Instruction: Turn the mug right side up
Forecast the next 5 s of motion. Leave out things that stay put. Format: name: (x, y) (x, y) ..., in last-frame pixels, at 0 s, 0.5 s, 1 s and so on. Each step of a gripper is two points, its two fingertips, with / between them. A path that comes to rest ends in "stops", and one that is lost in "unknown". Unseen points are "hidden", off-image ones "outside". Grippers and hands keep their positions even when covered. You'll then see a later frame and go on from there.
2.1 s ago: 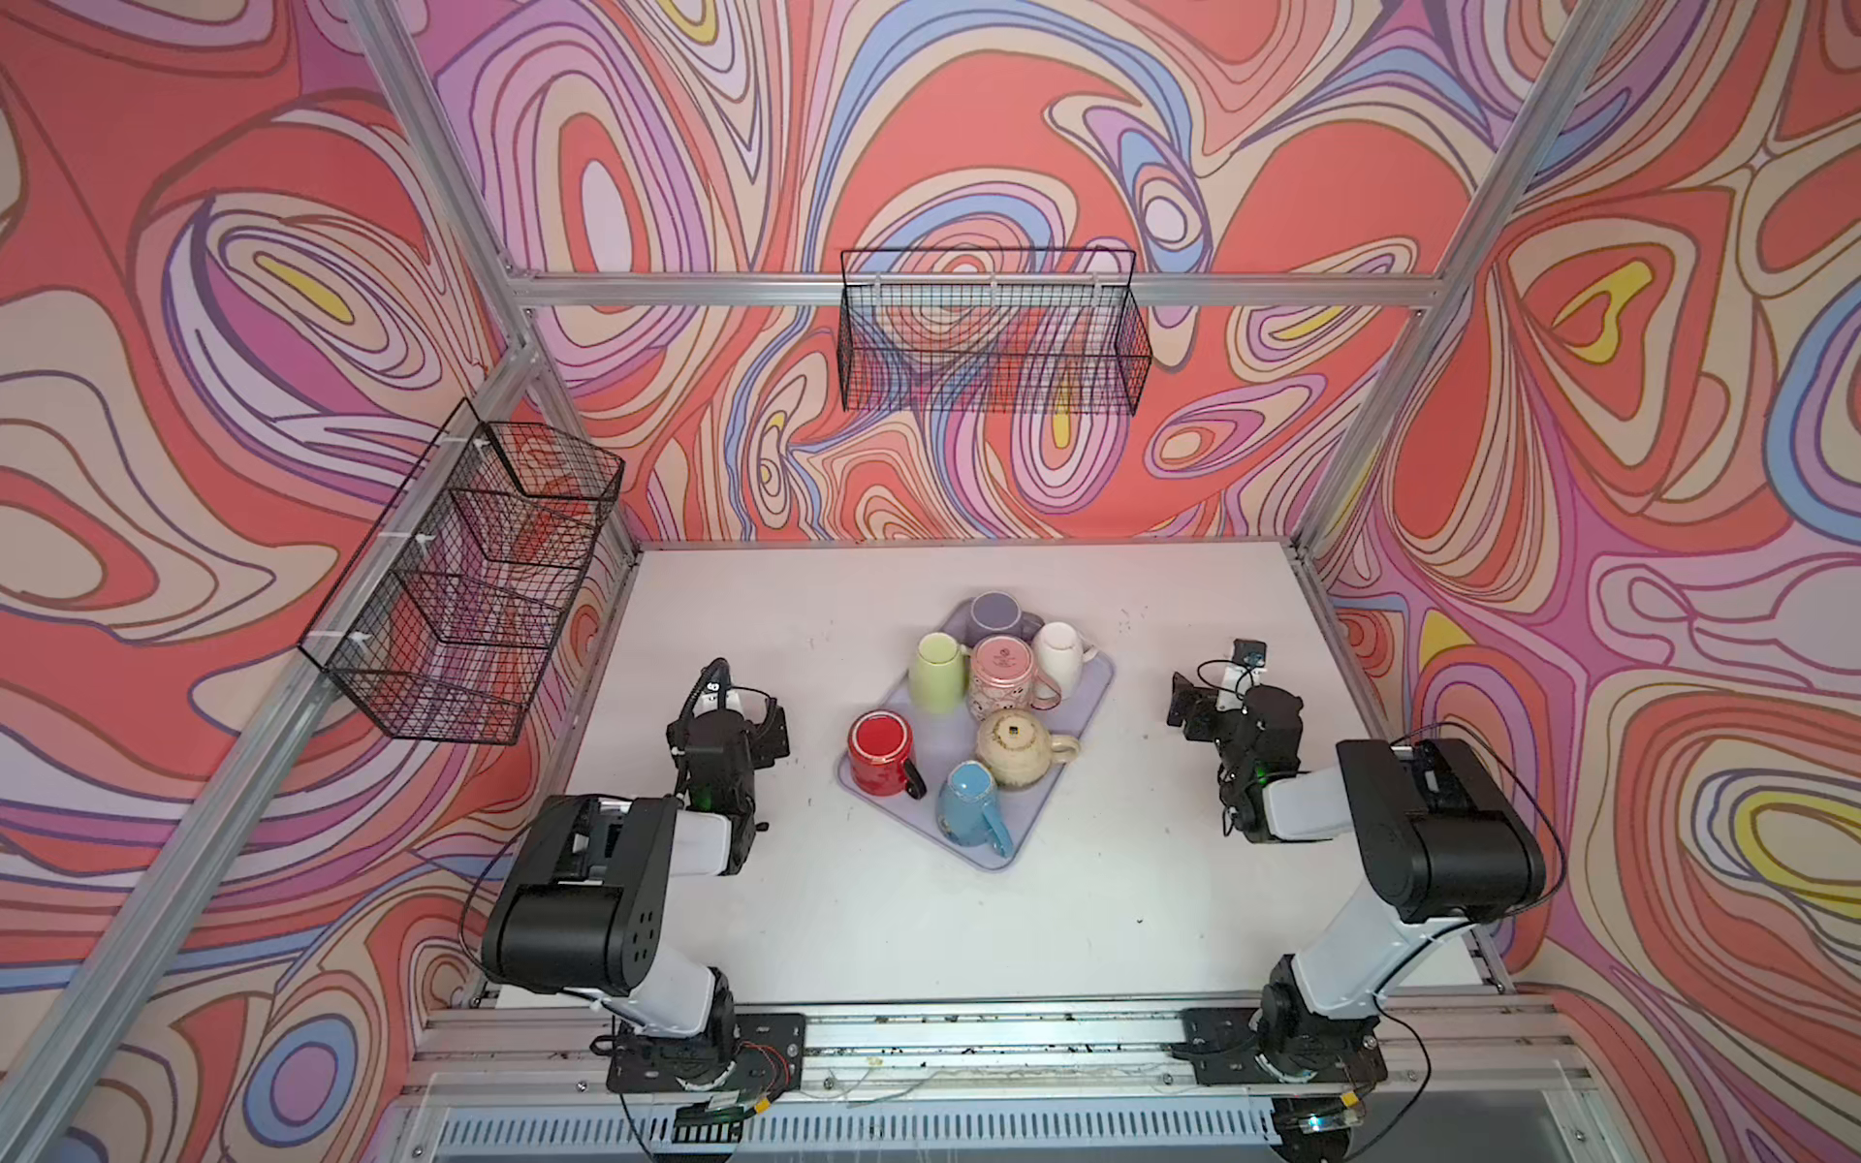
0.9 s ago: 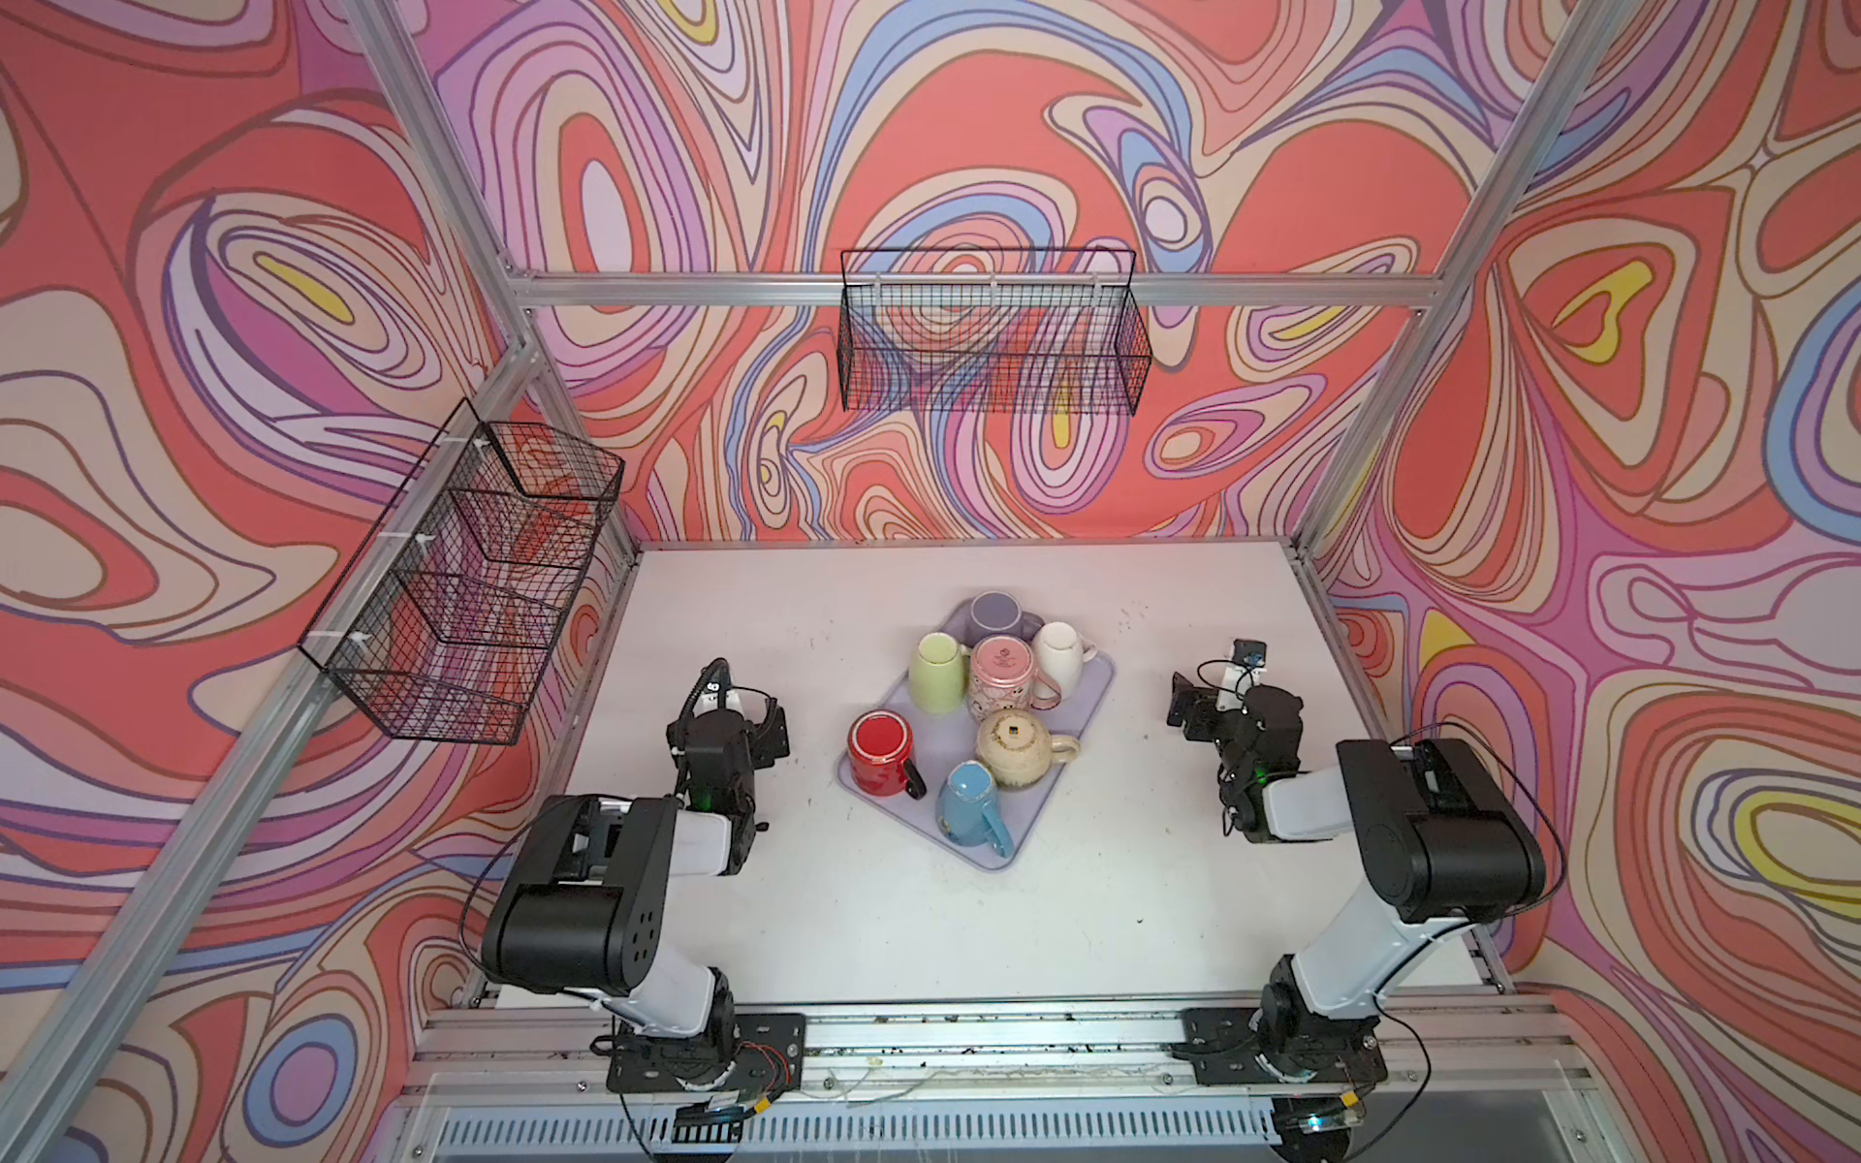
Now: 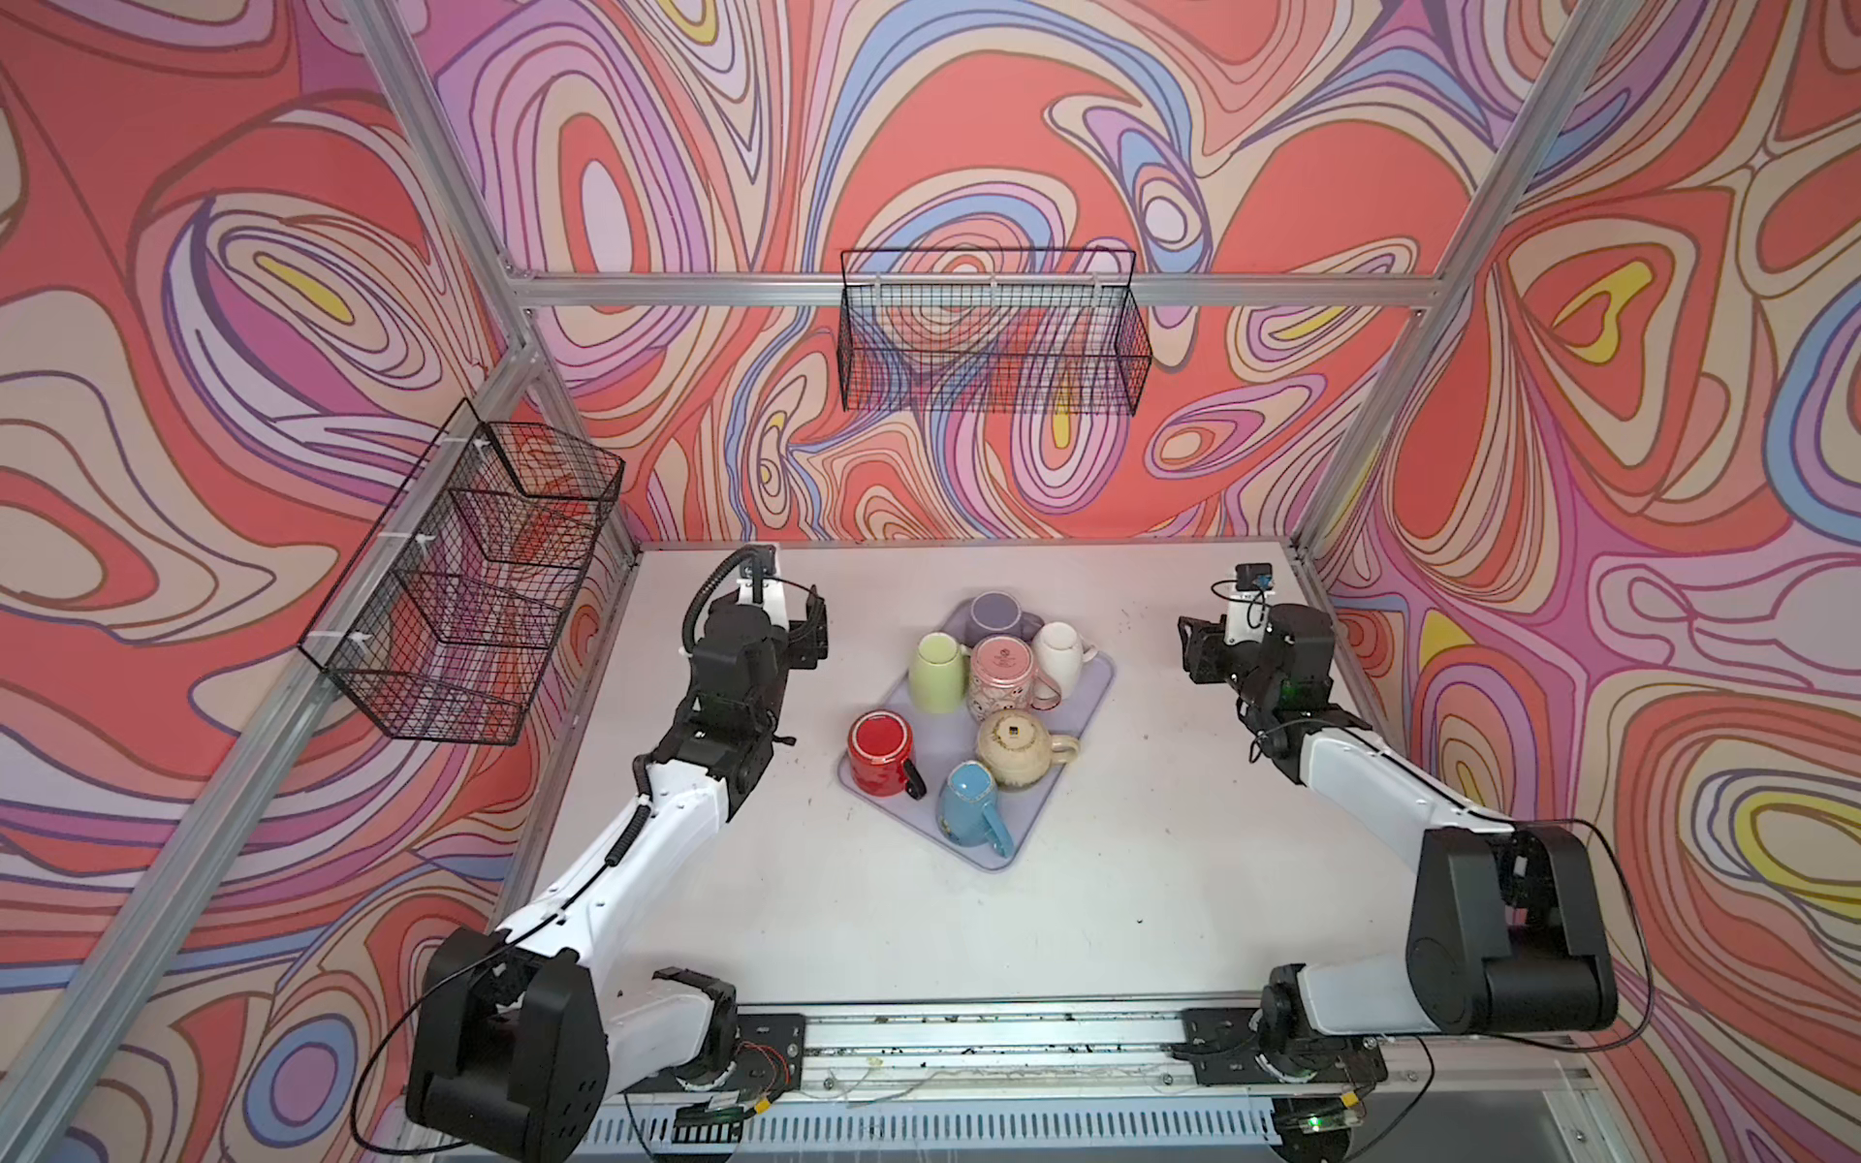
beige round mug: (1018, 747) (1018, 747) (1018, 747) (1015, 747) (1009, 746) (1012, 746) (1025, 733) (1036, 682) (1038, 613) (1029, 609) (1018, 640)
robot's left gripper: (750, 588)/(811, 590) (831, 625)/(883, 649) (855, 665)/(900, 692) (859, 670)/(903, 697) (857, 669)/(902, 697) (858, 670)/(902, 698) (857, 670)/(901, 697) (864, 664)/(908, 687) (912, 647)/(945, 656) (967, 616)/(991, 625) (970, 605)/(994, 615)
robot's right gripper: (1179, 622)/(1216, 621) (1110, 669)/(1142, 656) (1083, 744)/(1106, 717) (1061, 758)/(1078, 728) (1049, 761)/(1058, 743) (1050, 764)/(1053, 756) (1073, 751)/(1077, 743) (1080, 713)/(1086, 706) (1086, 634)/(1092, 632) (1062, 624)/(1065, 622) (1062, 634)/(1066, 632)

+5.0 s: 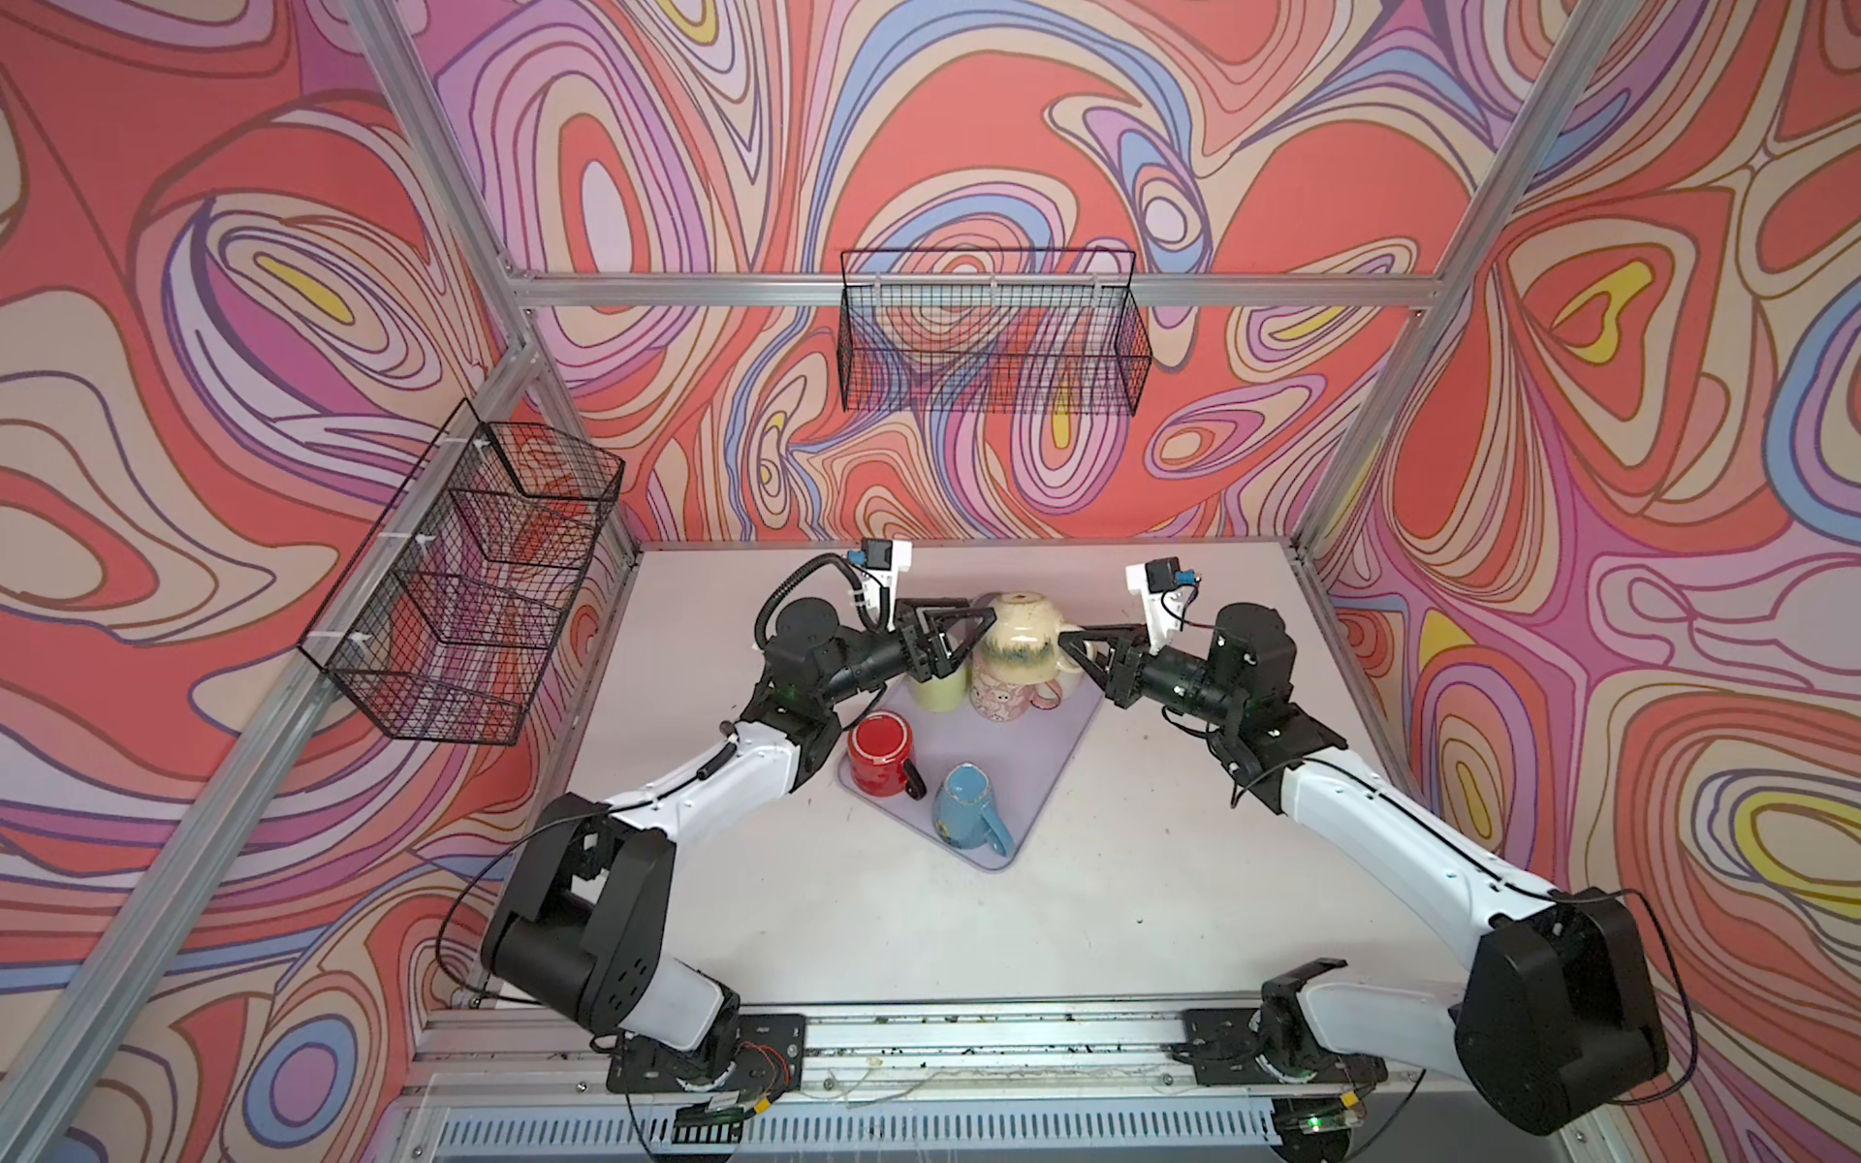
beige round mug: (1018, 640) (1033, 564) (1035, 520) (1021, 525) (1006, 531) (988, 546) (978, 564) (915, 598) (835, 599) (772, 611) (749, 620)
robot's left gripper: (970, 605)/(994, 615) (958, 625)/(988, 629) (984, 602)/(1011, 600) (1003, 562)/(1020, 561) (1008, 558)/(1019, 557) (1017, 562)/(1021, 563) (1010, 570)/(1012, 571) (945, 589)/(948, 588) (865, 570)/(870, 569) (806, 609)/(811, 609) (777, 597)/(782, 597)
robot's right gripper: (1062, 634)/(1066, 632) (1071, 559)/(1076, 557) (1077, 530)/(1081, 529) (1065, 537)/(1068, 536) (1044, 556)/(1047, 554) (1034, 574)/(1035, 574) (1028, 591)/(1031, 592) (1026, 593)/(1035, 590) (1038, 603)/(1055, 599) (1051, 627)/(1067, 624) (1047, 655)/(1061, 653)

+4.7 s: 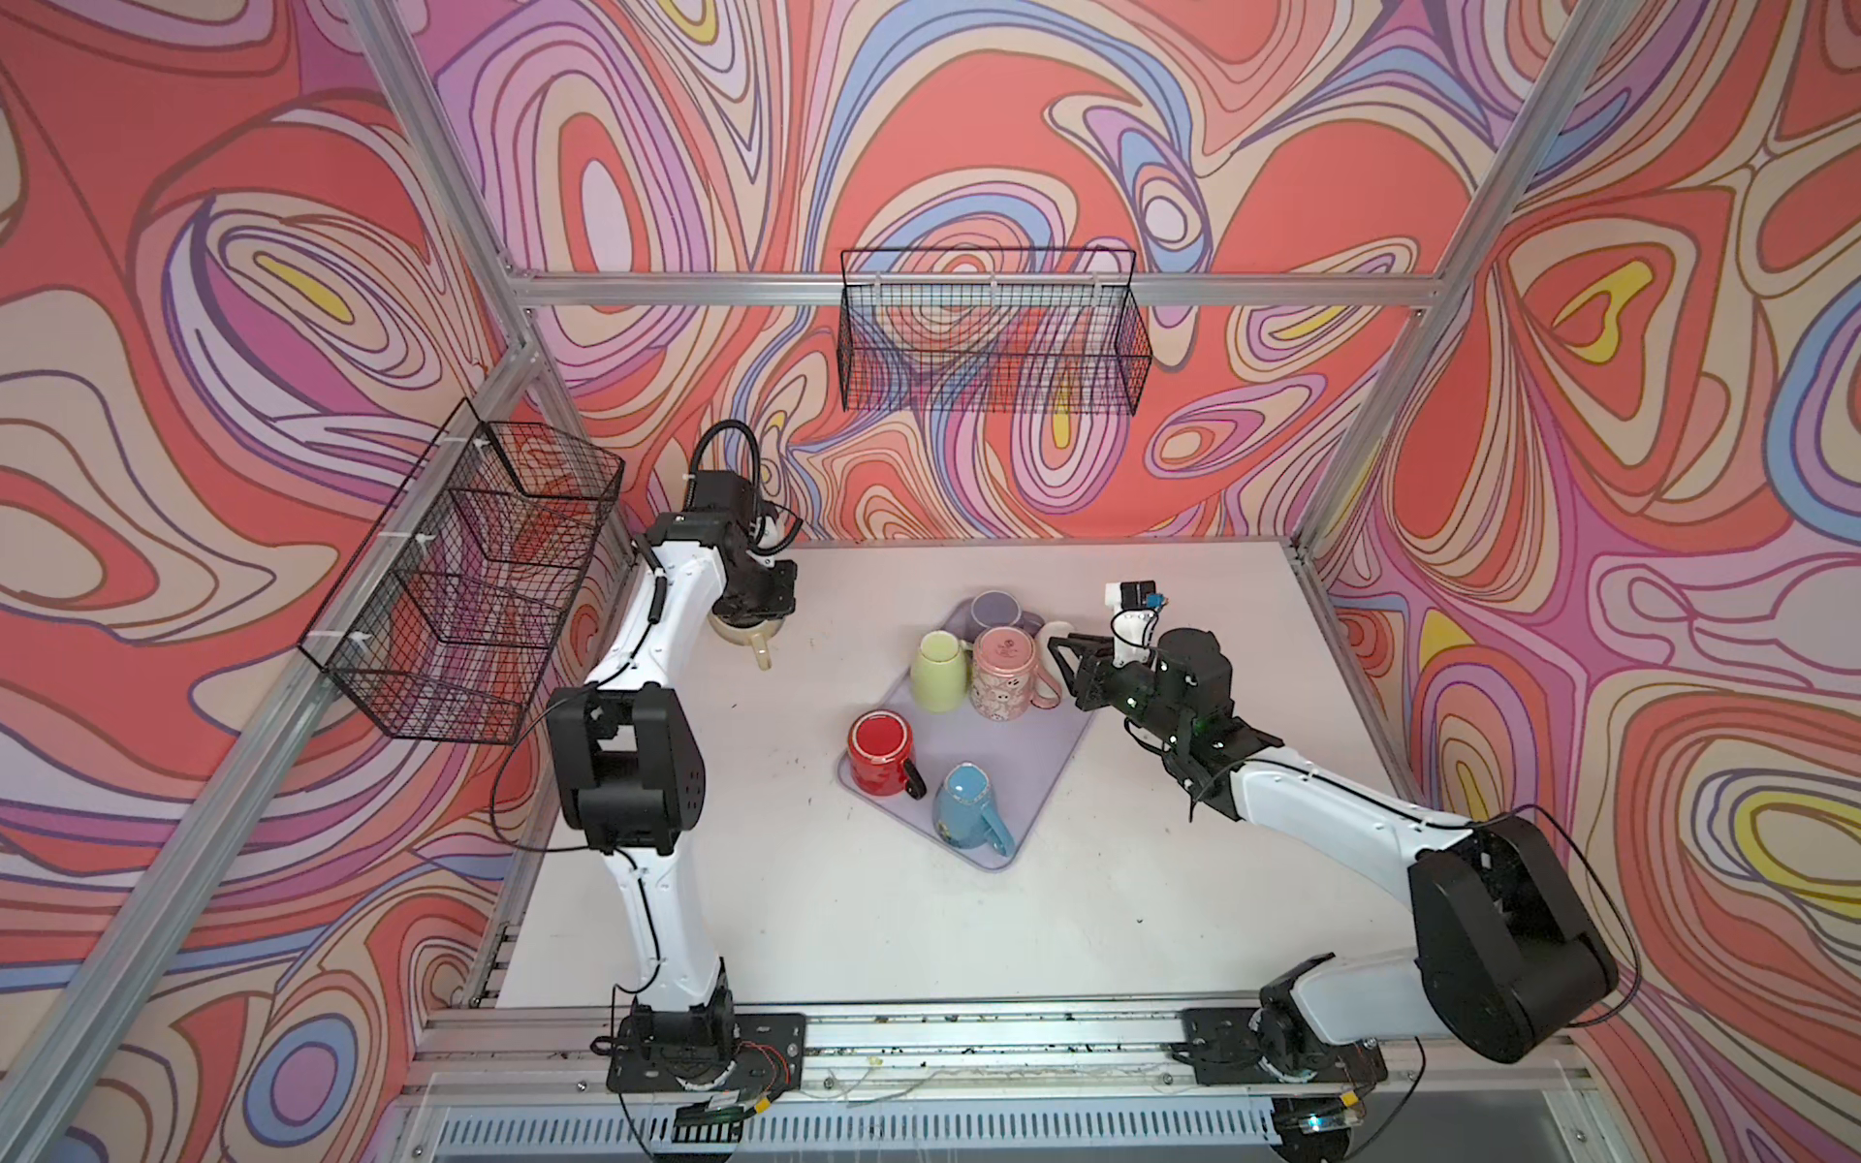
robot's left gripper: (785, 608)/(790, 608) (780, 606)/(785, 605) (778, 621)/(783, 621) (772, 623)/(777, 623) (767, 625)/(775, 624) (757, 618)/(775, 617) (738, 593)/(765, 593) (752, 586)/(788, 590) (813, 617)/(854, 631) (843, 630)/(885, 649) (846, 630)/(888, 649)
robot's right gripper: (1050, 642)/(1065, 640) (1044, 657)/(1058, 655) (1022, 674)/(1038, 672) (1018, 675)/(1034, 673) (1014, 671)/(1030, 670) (1011, 673)/(1028, 672) (1013, 672)/(1034, 667) (1028, 701)/(1051, 691) (1023, 761)/(1057, 734) (1014, 825)/(1042, 798) (996, 851)/(1022, 822)

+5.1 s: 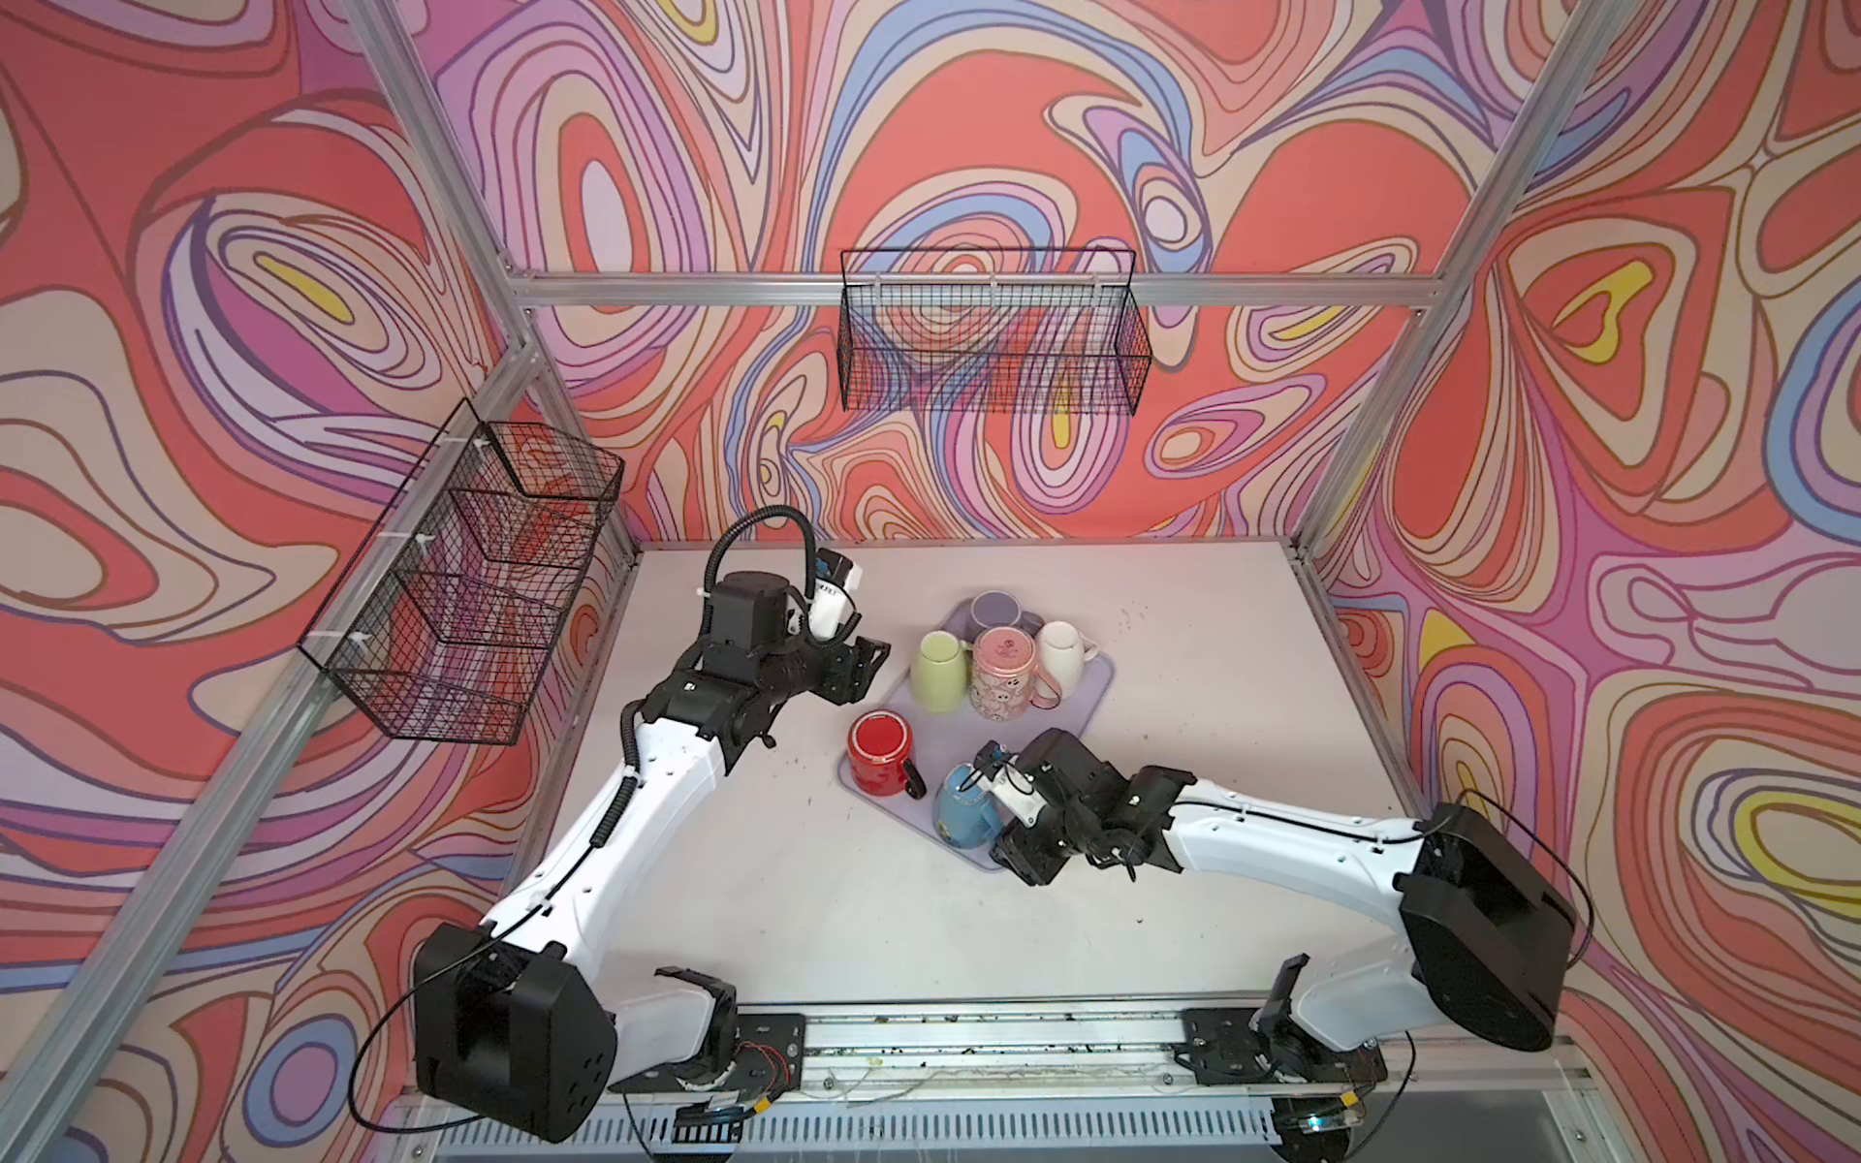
blue mug: (971, 808) (968, 808) (961, 801) (962, 797) (983, 753) (1000, 709) (1049, 623) (1045, 586) (1024, 581) (1011, 583) (1009, 584)
robot's left gripper: (846, 630)/(888, 649) (848, 630)/(890, 649) (847, 630)/(890, 649) (847, 630)/(889, 650) (848, 630)/(890, 650) (851, 631)/(892, 651) (899, 622)/(932, 636) (949, 609)/(973, 623) (994, 590)/(1015, 609) (1000, 586)/(1018, 601) (1012, 595)/(1014, 597)
robot's right gripper: (994, 855)/(1019, 826) (984, 850)/(1003, 829) (985, 833)/(992, 826) (987, 829)/(991, 824) (999, 790)/(1005, 787) (1010, 748)/(1015, 746) (1043, 654)/(1046, 654) (1028, 625)/(1029, 625) (1008, 630)/(1008, 629) (991, 637)/(991, 636) (991, 636)/(991, 635)

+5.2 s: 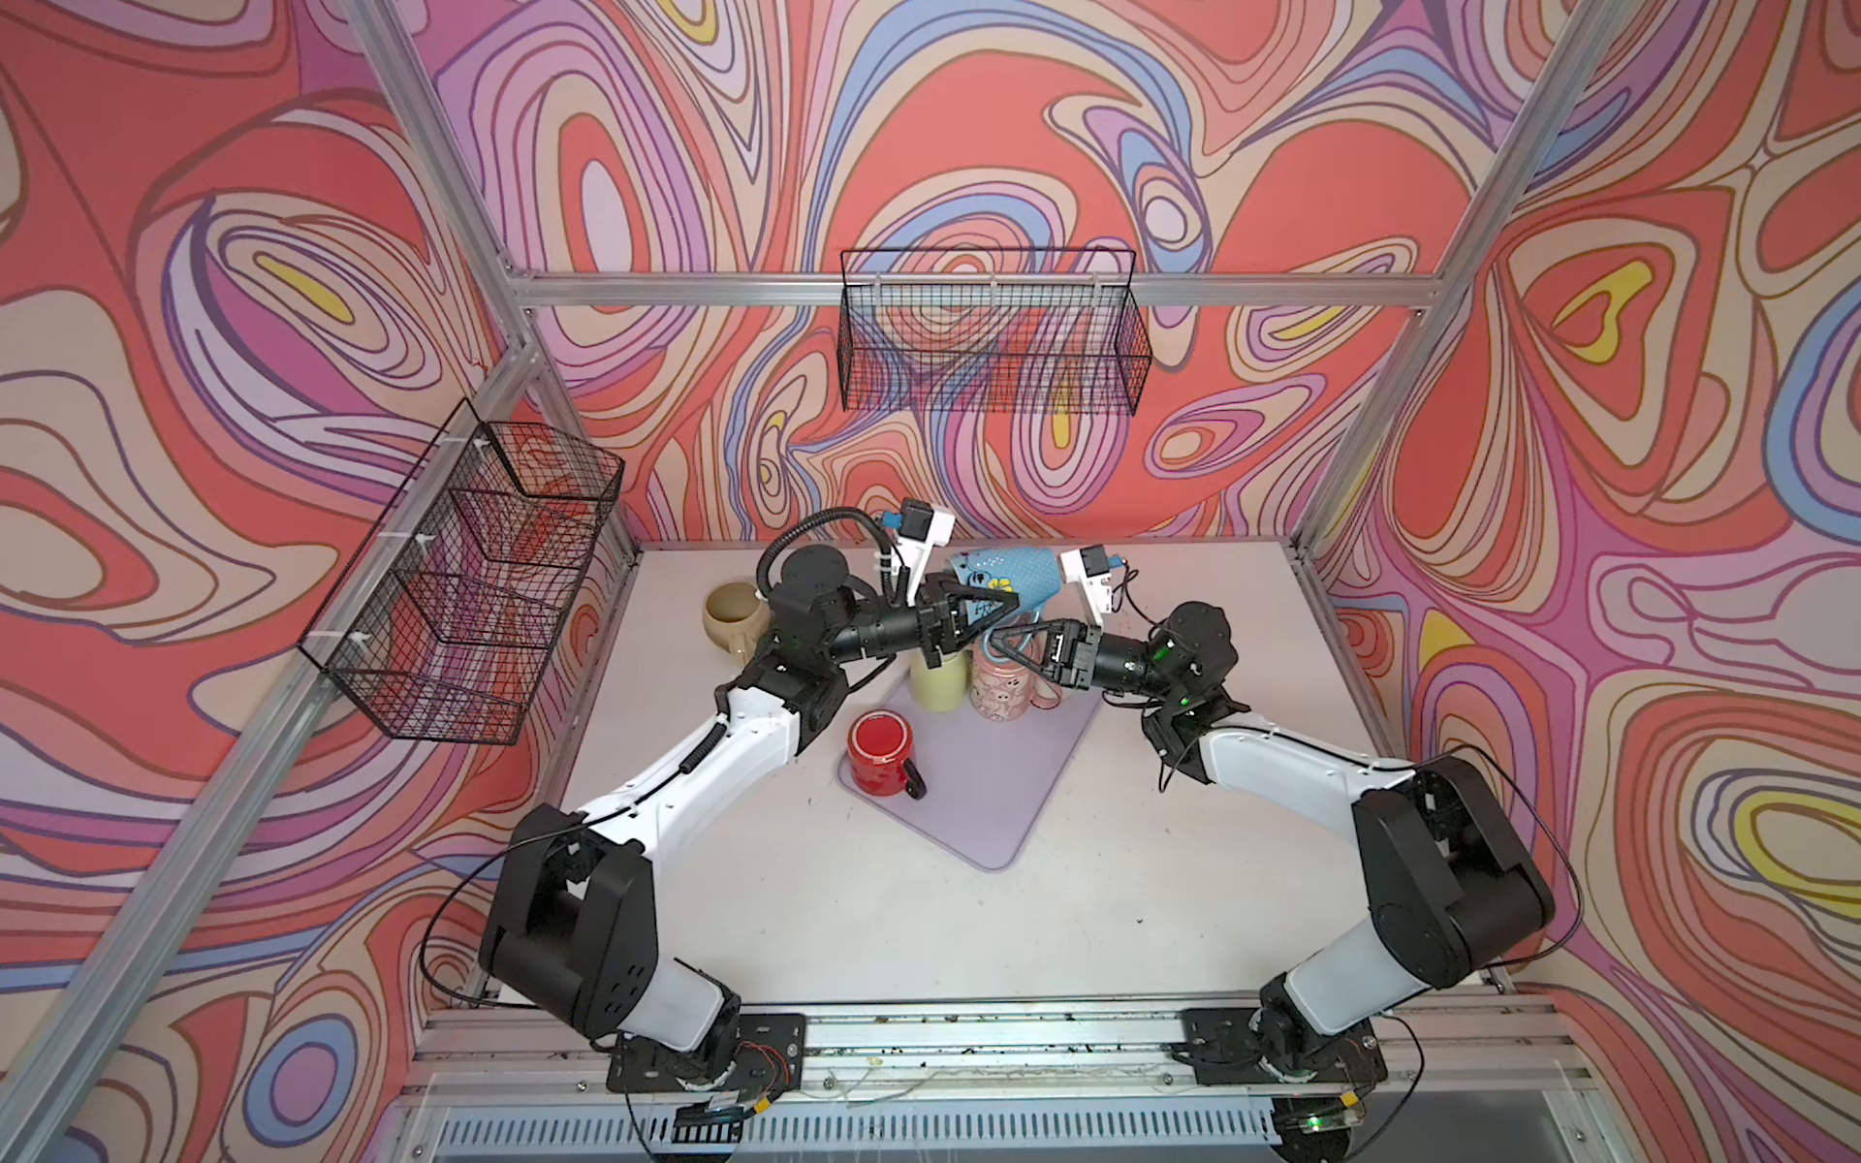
blue mug: (1009, 584) (988, 588) (943, 599) (888, 593) (832, 581) (826, 576) (805, 599) (803, 616) stops
robot's left gripper: (1015, 598)/(1017, 600) (1004, 595)/(1006, 597) (959, 595)/(963, 596) (898, 573)/(903, 574) (859, 580)/(863, 581) (848, 575)/(852, 577) (827, 601)/(831, 602) (828, 624)/(832, 625) (821, 623)/(825, 624) (818, 618)/(829, 621) (814, 609)/(834, 615)
robot's right gripper: (991, 637)/(991, 637) (990, 633)/(991, 631) (993, 628)/(995, 625) (994, 634)/(999, 630) (998, 645)/(1007, 642) (1004, 663)/(1015, 661) (989, 685)/(1001, 682) (975, 698)/(988, 695) stops

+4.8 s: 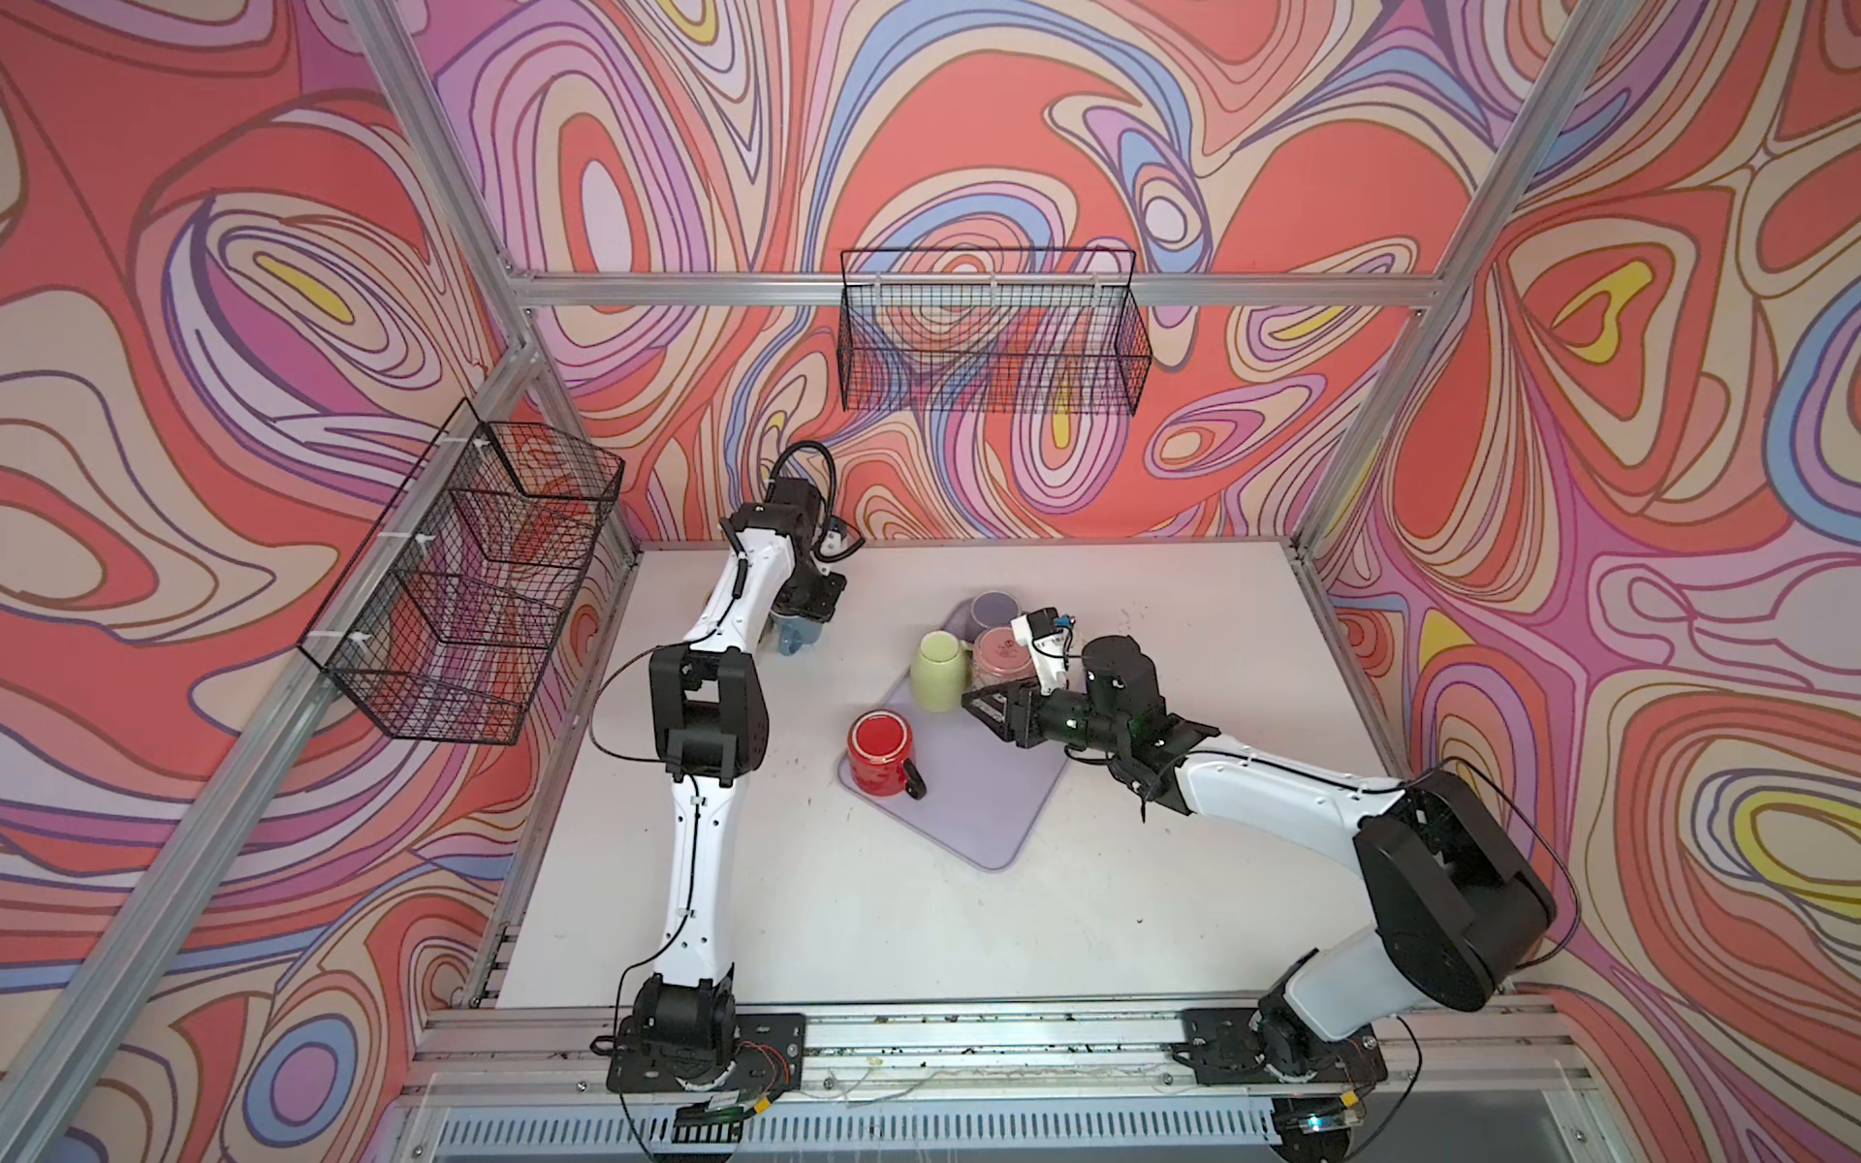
robot's left gripper: (815, 612)/(831, 617) (814, 595)/(837, 601) (807, 546)/(835, 553) (803, 557)/(836, 567) (814, 673)/(846, 689) (815, 724)/(846, 738) stops
robot's right gripper: (963, 700)/(978, 695) (961, 699)/(977, 694) (957, 698)/(976, 690) (949, 723)/(974, 706) (918, 756)/(949, 727) (896, 816)/(928, 781) (901, 808)/(923, 786) (905, 793)/(916, 783) stops

